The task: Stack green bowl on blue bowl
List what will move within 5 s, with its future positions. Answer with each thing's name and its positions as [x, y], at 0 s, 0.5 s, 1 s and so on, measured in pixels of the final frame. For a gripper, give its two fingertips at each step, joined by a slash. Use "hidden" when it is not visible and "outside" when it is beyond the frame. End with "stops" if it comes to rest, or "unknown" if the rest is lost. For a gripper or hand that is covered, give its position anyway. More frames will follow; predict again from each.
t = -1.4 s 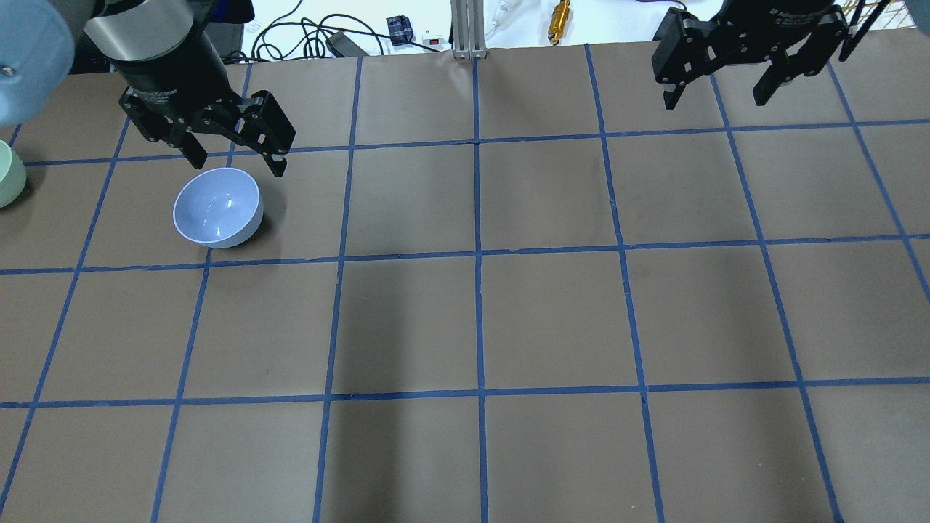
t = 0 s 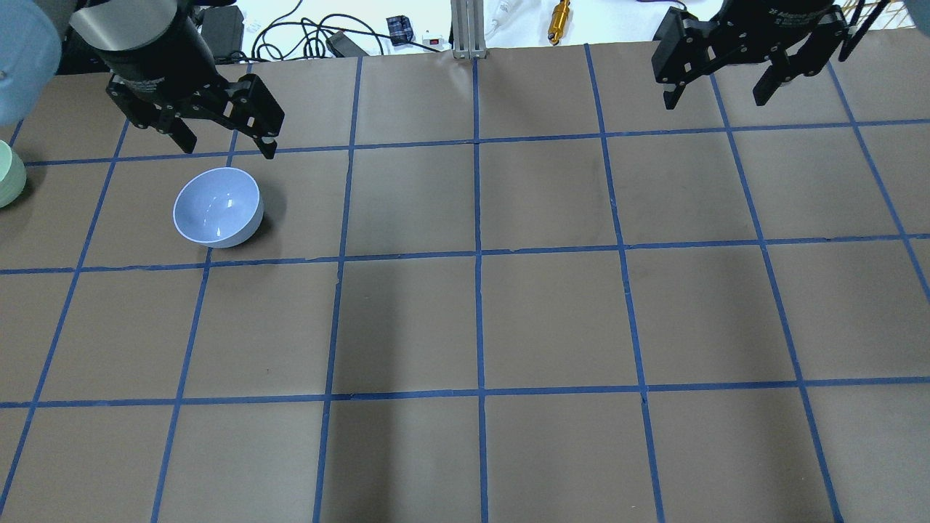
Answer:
green bowl: [3, 176] [3, 176] [3, 176] [3, 176] [3, 176] [3, 176] [1, 174] [0, 169] [4, 146] [25, 123] [79, 123]
robot's left gripper: [165, 144]/[236, 153] [28, 145]/[80, 171] outside outside outside outside outside outside outside [10, 160]/[10, 163] [115, 166]/[115, 168]

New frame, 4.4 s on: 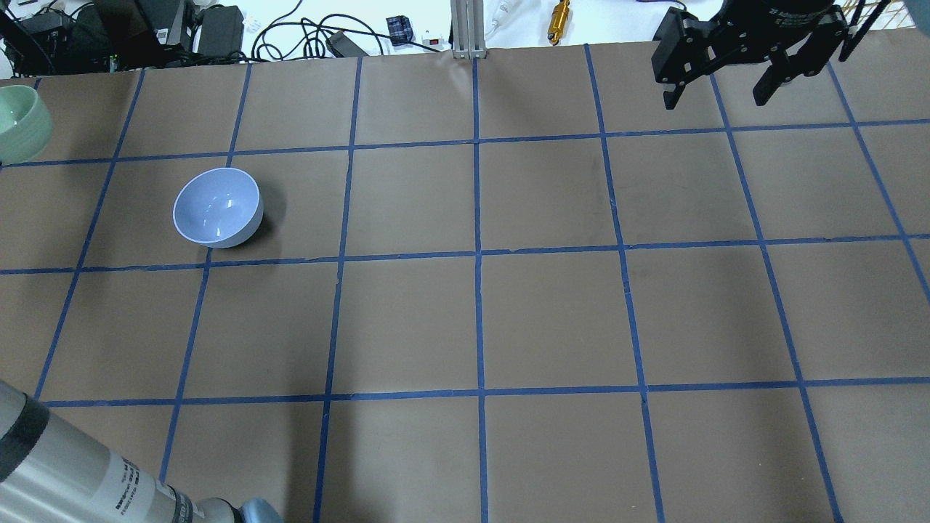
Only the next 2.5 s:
green bowl: [16, 123] [70, 123] [137, 149] [195, 182] [203, 192] [210, 201]
robot's left gripper: outside [97, 163]/[97, 165] [181, 198]/[182, 200] [205, 220]/[206, 223] [197, 201]/[204, 224] [145, 157]/[172, 199]

